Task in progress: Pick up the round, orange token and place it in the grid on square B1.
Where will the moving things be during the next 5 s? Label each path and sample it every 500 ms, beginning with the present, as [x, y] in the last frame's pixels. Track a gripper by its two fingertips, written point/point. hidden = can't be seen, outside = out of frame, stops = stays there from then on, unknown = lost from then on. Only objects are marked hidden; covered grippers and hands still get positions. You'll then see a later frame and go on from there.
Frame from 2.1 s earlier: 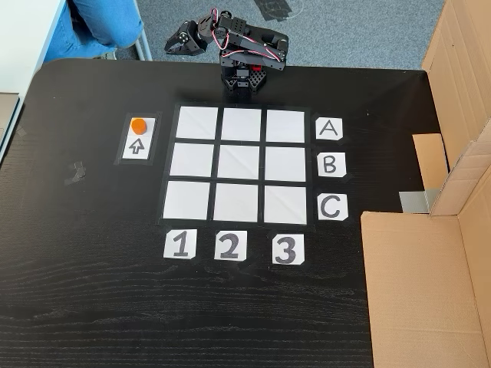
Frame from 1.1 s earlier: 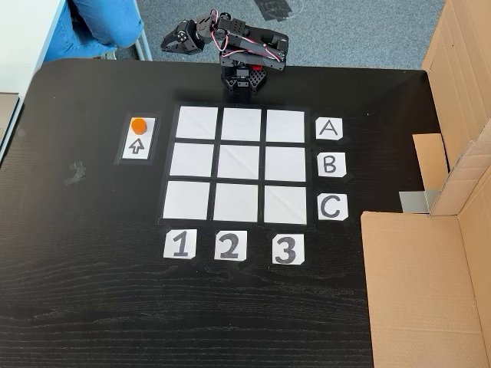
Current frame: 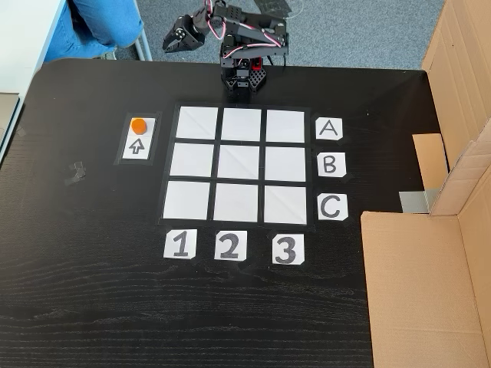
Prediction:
gripper: [164, 52]/[164, 52] [157, 45]/[157, 40] [137, 39]/[138, 10] [130, 52]/[123, 21] [143, 76]/[126, 45] [151, 101]/[130, 73] [148, 116]/[125, 89] [154, 116]/[125, 91] [154, 115]/[125, 89] [149, 118]/[122, 92] [151, 124]/[141, 116]

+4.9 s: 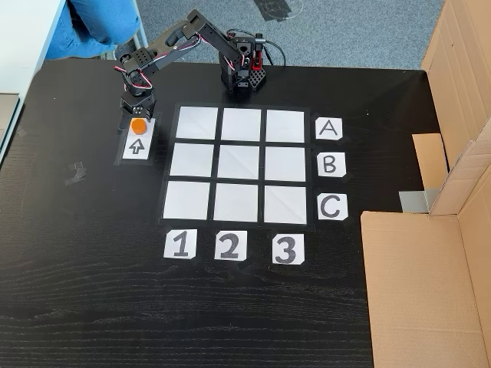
round orange token: [139, 126] [141, 123] [127, 103] [134, 90] [165, 100] [181, 122] [182, 139] [185, 149] [187, 153] [186, 157] [186, 157]
gripper: [151, 122]/[133, 108] [150, 123]/[144, 119] [130, 104]/[124, 99] [134, 87]/[127, 81] [173, 104]/[164, 100] [188, 123]/[179, 120] [189, 138]/[180, 135] [192, 148]/[184, 145] [194, 151]/[186, 149] [194, 152]/[174, 146] [178, 135]/[155, 124]

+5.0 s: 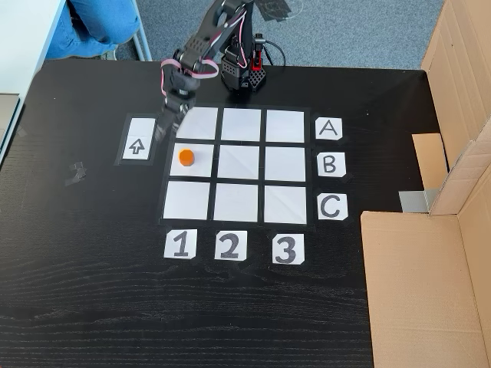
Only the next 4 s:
gripper: [178, 135]/[155, 124] [142, 69]/[124, 40] [149, 31]/[149, 31] [163, 48]/[163, 48] stops

